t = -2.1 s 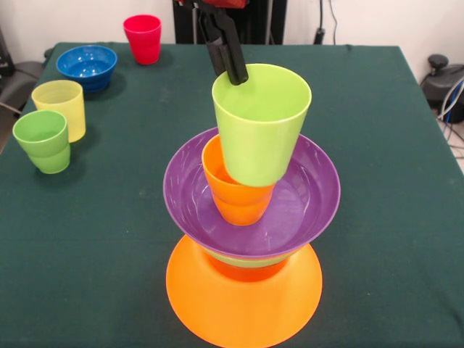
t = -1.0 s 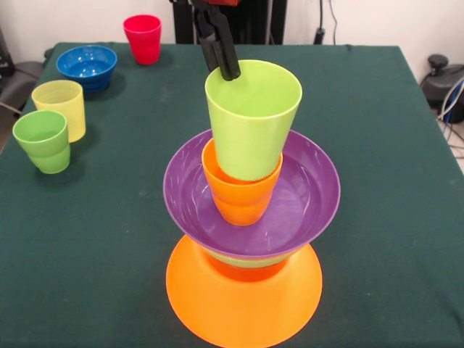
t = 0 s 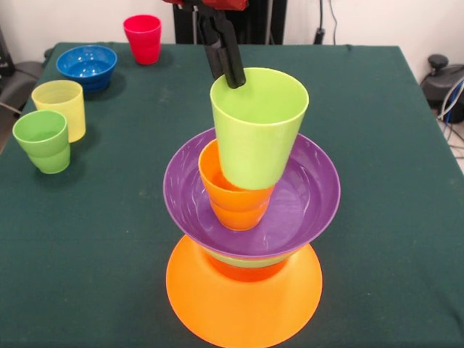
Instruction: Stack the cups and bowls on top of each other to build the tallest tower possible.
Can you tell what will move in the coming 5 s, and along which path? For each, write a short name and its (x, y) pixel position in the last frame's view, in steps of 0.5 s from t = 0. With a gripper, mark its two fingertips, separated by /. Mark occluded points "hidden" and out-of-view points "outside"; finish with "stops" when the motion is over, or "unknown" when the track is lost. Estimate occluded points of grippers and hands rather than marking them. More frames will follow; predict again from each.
lime green cup: (259, 127) (248, 130) (245, 131) (245, 132) (242, 133) (241, 141) (239, 167) stops
gripper: (229, 84)/(229, 84) (219, 88)/(219, 88) (216, 89)/(216, 89) (217, 90)/(217, 90) (213, 91)/(213, 91) (224, 95)/(213, 91) (248, 100)/(214, 90) (246, 101)/(212, 92) (190, 115)/(156, 103) (75, 132)/(49, 115) (13, 137)/outside

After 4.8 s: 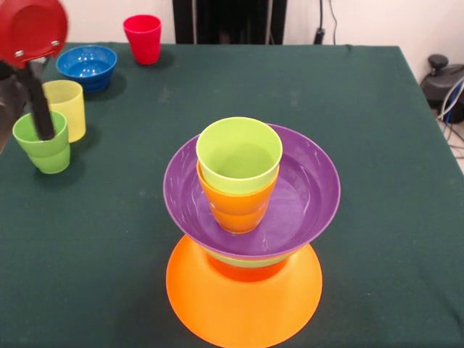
gripper: (43, 135)/(20, 118) (6, 139)/outside (30, 149)/(14, 131) (56, 148)/(40, 130) (53, 146)/(37, 129) (43, 147)/(28, 130) (46, 154)/(31, 136) (50, 159)/(35, 141) (57, 158)/(42, 141) (64, 162)/(49, 145) (66, 162)/(61, 156)

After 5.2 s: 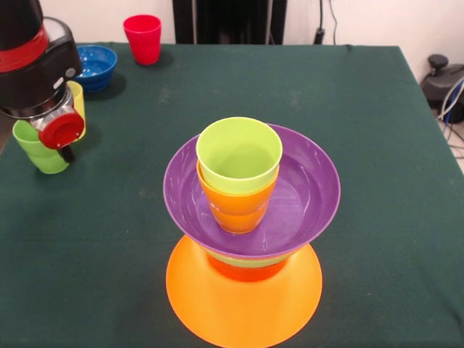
green ridged cup: (43, 141) (43, 141) (43, 141) (43, 141) (42, 140) (36, 136) (32, 129) (35, 123) (33, 127) (39, 133) (47, 135)
yellow cup: (60, 111) (60, 111) (60, 111) (60, 111) (60, 111) (60, 108) (69, 103) (132, 86) (131, 80) stops
gripper: (67, 159)/(67, 159) (71, 157)/(68, 154) (72, 152)/(58, 136) (64, 132)/(51, 116) (51, 138)/(39, 122) (49, 146)/(38, 130) (61, 147)/(53, 137) (45, 141)/(45, 141) (45, 147)/(45, 147) (52, 151)/(52, 151) (64, 156)/(64, 156)

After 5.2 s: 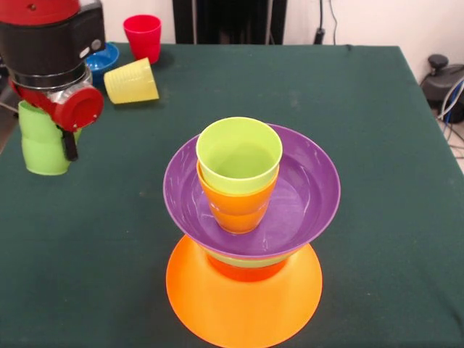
green ridged cup: (49, 136) (53, 117) (42, 81) (47, 59) (96, 70) (152, 83) (194, 78) (232, 62) (281, 52) (301, 64) (289, 82)
gripper: (70, 157)/(70, 157) (79, 143)/(79, 143) (72, 105)/(72, 105) (86, 87)/(86, 87) (143, 103)/(143, 103) (205, 119)/(205, 119) (240, 111)/(240, 111) (274, 94)/(274, 94) (328, 80)/(328, 80) (338, 93)/(338, 93) (315, 114)/(315, 114)

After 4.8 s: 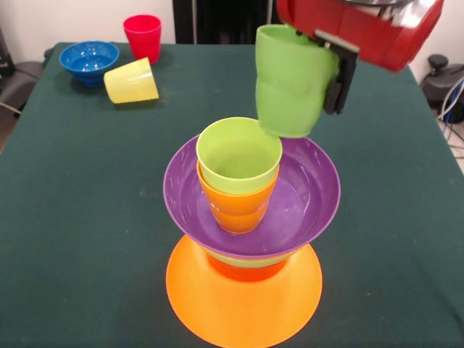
green ridged cup: (295, 80) (283, 84) (281, 76) (281, 65) (288, 55) (285, 59) (255, 70) (233, 77) (255, 78) (270, 80) (251, 94)
gripper: (324, 112)/(324, 112) (314, 112)/(314, 112) (309, 106)/(309, 106) (313, 92)/(313, 92) (322, 82)/(322, 82) (318, 90)/(318, 90) (284, 102)/(284, 102) (269, 108)/(269, 108) (292, 107)/(292, 107) (304, 112)/(304, 112) (283, 129)/(283, 129)

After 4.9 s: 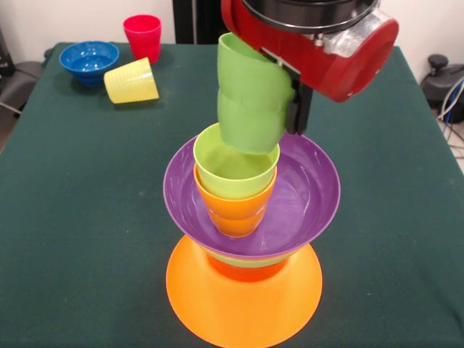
green ridged cup: (254, 93) (238, 100) (241, 105) (235, 150) (233, 161) stops
gripper: (288, 126)/(288, 126) (272, 135)/(272, 135) (274, 141)/(274, 141) (296, 161)/(260, 130) (292, 163)/(256, 131) (282, 145)/(246, 112) (234, 83)/(205, 50) (142, 77)/(126, 54) (48, 92)/(48, 73) (78, 92)/(75, 71) (121, 91)/(112, 72)

